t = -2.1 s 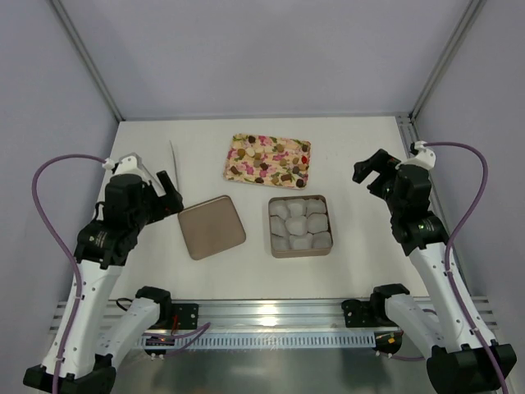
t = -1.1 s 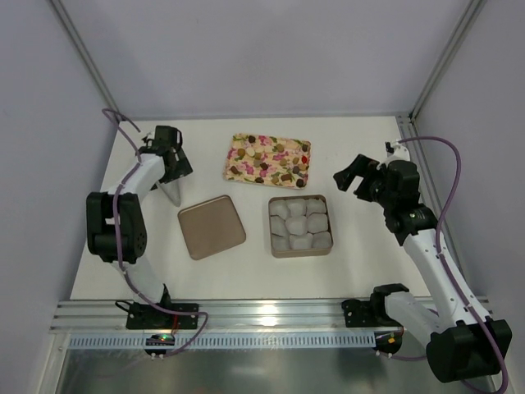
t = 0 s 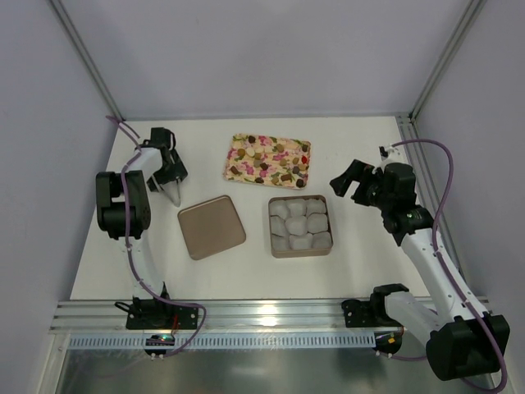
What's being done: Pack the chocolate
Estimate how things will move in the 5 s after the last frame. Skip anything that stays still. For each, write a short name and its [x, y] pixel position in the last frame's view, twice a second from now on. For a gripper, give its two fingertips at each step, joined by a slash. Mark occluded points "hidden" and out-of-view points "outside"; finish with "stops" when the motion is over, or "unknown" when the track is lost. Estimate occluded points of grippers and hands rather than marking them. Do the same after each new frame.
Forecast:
metal tongs: [166, 176] [168, 171] [171, 163] [185, 157] [210, 158] [226, 165] [231, 170] [233, 173] [234, 174] [238, 169] [249, 175]
robot's left gripper: [159, 191]/[180, 181] [166, 188]/[176, 184] [165, 169]/[176, 164] [172, 168]/[183, 164] [207, 167]/[218, 166] [222, 174]/[232, 174] [224, 178]/[235, 178] [226, 181]/[237, 180] [229, 182]/[236, 182] [232, 174]/[239, 174] [244, 180]/[251, 181]
robot's right gripper: [332, 182]/[356, 189] [331, 183]/[355, 190] [331, 183]/[354, 191] [328, 186]/[352, 193] [325, 189]/[350, 195] [325, 192]/[350, 198] stops

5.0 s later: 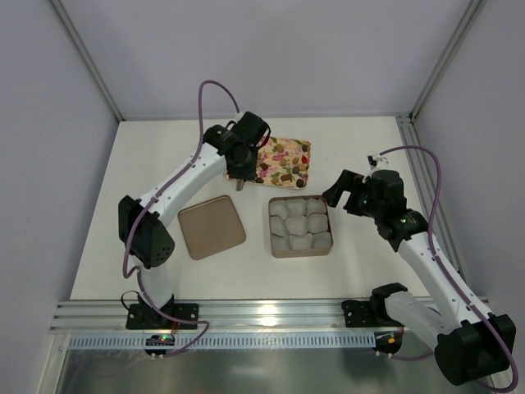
metal tongs: [248, 172] [264, 200] [267, 214] [268, 215] [268, 197] [267, 175] [265, 173] [266, 176] [267, 176] [266, 173] [264, 170]
robot's left gripper: [243, 179]/[250, 180] [261, 206]/[267, 208] [262, 218]/[268, 220] [263, 217]/[271, 220] [267, 214]/[275, 217] [262, 178]/[272, 180] [258, 178]/[269, 182] [259, 184]/[269, 188] [260, 186]/[269, 190] [261, 188]/[268, 191] [260, 178]/[266, 181]

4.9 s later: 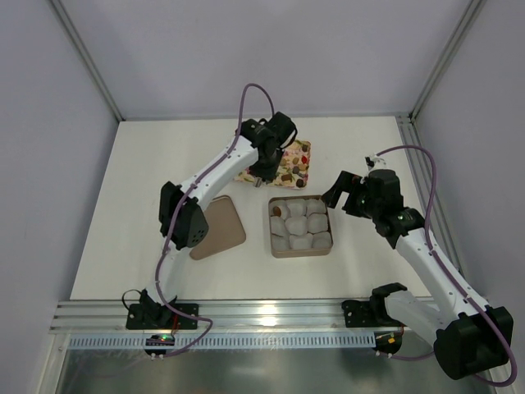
metal tongs: [265, 171] [262, 166] [275, 190] [283, 205] [285, 210] [288, 206] [290, 198] [277, 172] [274, 173] [276, 177] [275, 179]
robot's left gripper: [261, 180]/[267, 183] [260, 176]/[266, 178] [270, 193]/[276, 196] [279, 211]/[285, 214] [279, 213]/[286, 216] [279, 212]/[289, 217] [284, 200]/[294, 205] [269, 176]/[280, 180] [267, 179]/[277, 184] stops

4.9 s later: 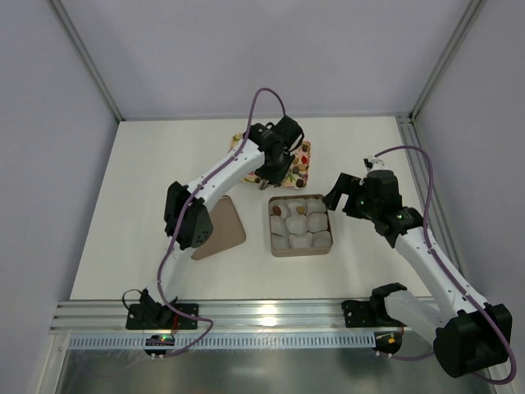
metal tongs: [275, 178] [275, 181] [270, 171] [284, 180] [297, 197] [300, 208] [300, 208] [301, 205] [294, 189] [263, 168] [260, 170]
robot's left gripper: [267, 182]/[276, 186] [269, 183]/[274, 186] [266, 173]/[272, 176] [278, 179]/[284, 181] [294, 204]/[300, 207] [296, 210]/[301, 213] [295, 209]/[303, 214] [296, 209]/[304, 214] [291, 191]/[301, 196] [256, 173]/[266, 176] [249, 178]/[259, 181]

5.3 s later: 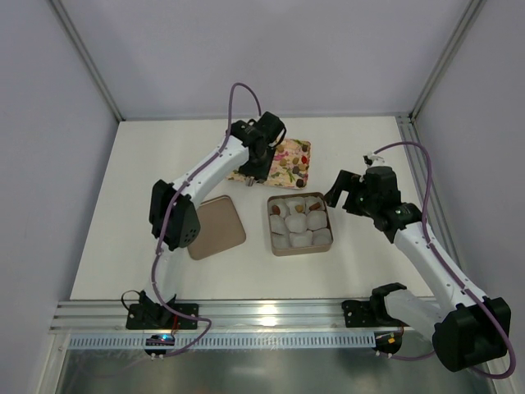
metal tongs: [258, 172] [259, 173] [258, 177] [258, 173] [257, 169] [257, 168] [258, 167] [267, 175] [272, 199] [267, 222] [266, 231]
robot's left gripper: [250, 178]/[260, 181] [252, 177]/[262, 179] [253, 177]/[261, 179] [254, 175]/[261, 177] [254, 172]/[260, 174] [254, 172]/[260, 174] [256, 172]/[262, 173] [264, 178]/[271, 180] [267, 199]/[273, 201] [259, 226]/[265, 229] [258, 231]/[265, 235]

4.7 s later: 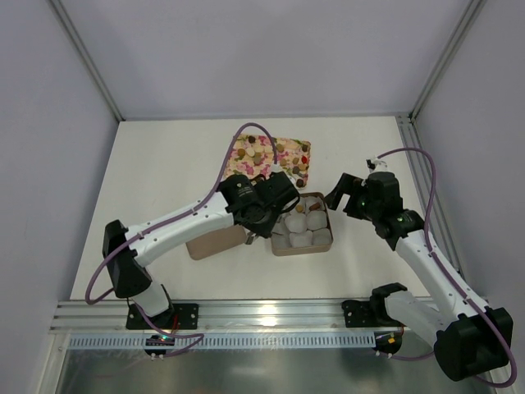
metal tongs: [266, 231] [266, 232] [275, 206] [276, 168] [275, 164] [277, 167] [278, 169] [277, 169] [272, 163] [270, 170] [283, 212]
robot's left gripper: [259, 229]/[265, 233] [258, 231]/[267, 236] [264, 211]/[275, 217] [265, 171]/[277, 176] [265, 166]/[277, 171] [270, 170]/[280, 174] [271, 171]/[280, 174] [272, 173]/[278, 176] [271, 170]/[277, 172] [267, 170]/[273, 172] [274, 216]/[280, 220]

